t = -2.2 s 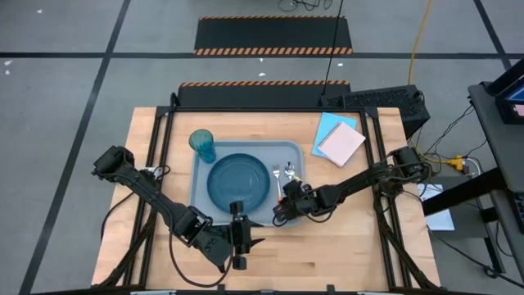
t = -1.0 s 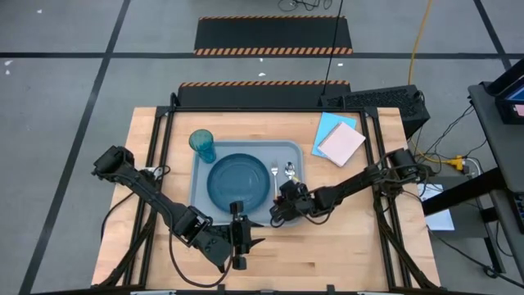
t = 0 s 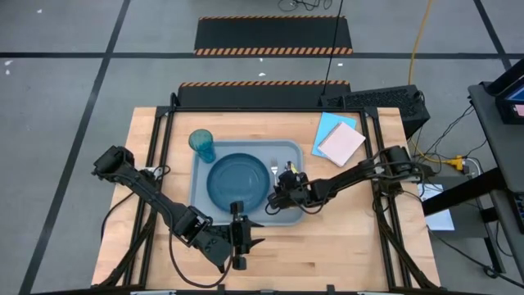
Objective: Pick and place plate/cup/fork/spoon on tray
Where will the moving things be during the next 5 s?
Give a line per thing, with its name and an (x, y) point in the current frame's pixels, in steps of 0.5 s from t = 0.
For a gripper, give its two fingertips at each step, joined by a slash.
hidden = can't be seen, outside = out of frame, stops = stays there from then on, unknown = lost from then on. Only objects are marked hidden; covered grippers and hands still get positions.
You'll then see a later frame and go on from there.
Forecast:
robot's right gripper: (274, 185)/(278, 183) (276, 182)/(277, 182) (277, 176)/(277, 176) (279, 182)/(279, 182) (284, 182)/(284, 182) (279, 184)/(279, 184) (278, 185)/(280, 184) (268, 194)/(272, 192) (277, 194)/(280, 192) stops

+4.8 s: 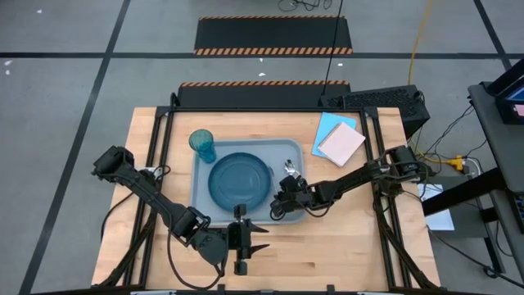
blue plate: (240, 182) (224, 190) (223, 191) (229, 192) stops
robot's right gripper: (274, 195)/(277, 193) (277, 190)/(277, 189) (274, 189)/(274, 189) (277, 189)/(278, 189) (278, 188)/(278, 188) (278, 189)/(280, 189) (275, 189)/(281, 187) (270, 187)/(274, 184) (271, 186)/(271, 186) (276, 183)/(276, 183) (277, 179)/(277, 179)

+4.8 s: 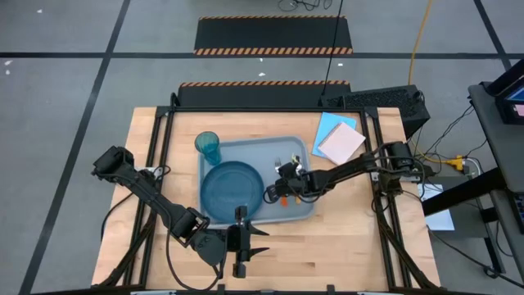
robot's left gripper: (270, 235)/(270, 248) (270, 235)/(270, 248) (270, 235)/(270, 248) (270, 235)/(270, 248) (270, 235)/(270, 248) (272, 235)/(272, 248) (272, 233)/(272, 246) (268, 217)/(270, 228) (259, 208)/(262, 218) (249, 203)/(253, 212) (238, 198)/(243, 206)
robot's right gripper: (277, 180)/(277, 180) (277, 176)/(277, 176) (279, 173)/(279, 173) (281, 171)/(281, 171) (287, 172)/(287, 172) (299, 163)/(299, 163) (300, 165)/(300, 165) (292, 168)/(292, 168) (287, 174)/(287, 174) (292, 188)/(292, 188) (292, 187)/(292, 187)

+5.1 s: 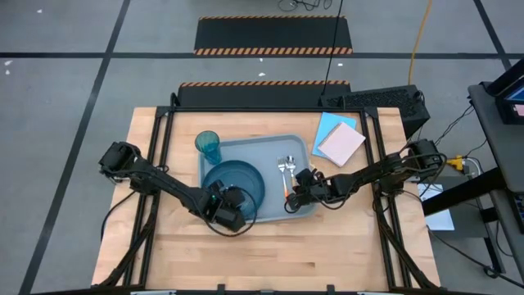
blue plate: (233, 191) (233, 191) (233, 191) (235, 188) (243, 186) (249, 185) stops
robot's left gripper: (236, 198)/(240, 206) (232, 198)/(236, 206) (234, 195)/(236, 200) (237, 191)/(237, 191) (244, 191)/(244, 191) (249, 191)/(249, 191) (255, 188)/(255, 188) (257, 189)/(258, 189) (243, 196)/(244, 196) (236, 208)/(236, 208) (226, 229)/(226, 229)
robot's right gripper: (293, 187)/(293, 187) (288, 198)/(288, 198) (296, 207)/(296, 207) (301, 214)/(301, 214) (302, 212)/(302, 212) (302, 212)/(302, 212) (302, 213)/(302, 213) (301, 213)/(301, 213) (301, 211)/(301, 211) (316, 227)/(316, 227) (321, 224)/(321, 224)

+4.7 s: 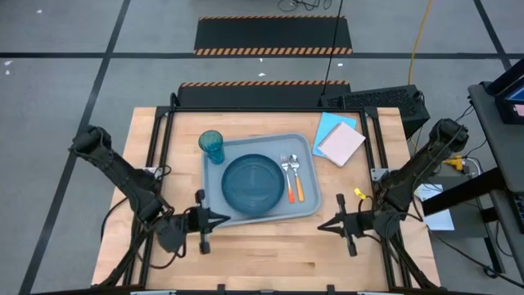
robot's left gripper: (232, 217)/(232, 217) (227, 231)/(227, 232) (247, 237)/(247, 238) (252, 232)/(252, 232) (236, 227)/(236, 227) (220, 216)/(220, 216) (215, 212)/(215, 212) (215, 204)/(215, 205) stops
robot's right gripper: (318, 228)/(318, 228) (324, 220)/(324, 220) (327, 219)/(327, 219) (327, 225)/(327, 225) (325, 223)/(325, 223) (325, 221)/(325, 221) (324, 219)/(324, 219) (320, 206)/(320, 206) (319, 201)/(319, 201) (317, 193)/(317, 193) (318, 180)/(318, 180)

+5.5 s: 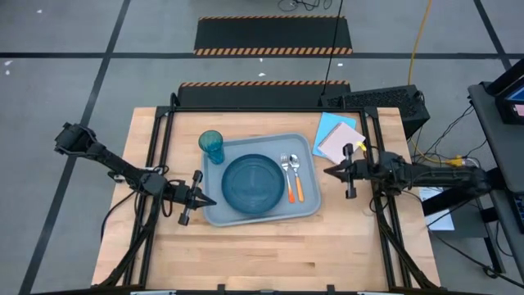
robot's left gripper: (216, 205)/(216, 205) (216, 205)/(216, 205) (216, 205)/(216, 205) (215, 206)/(215, 206) (214, 196)/(214, 196) (210, 189)/(210, 190) (204, 186)/(204, 186) stops

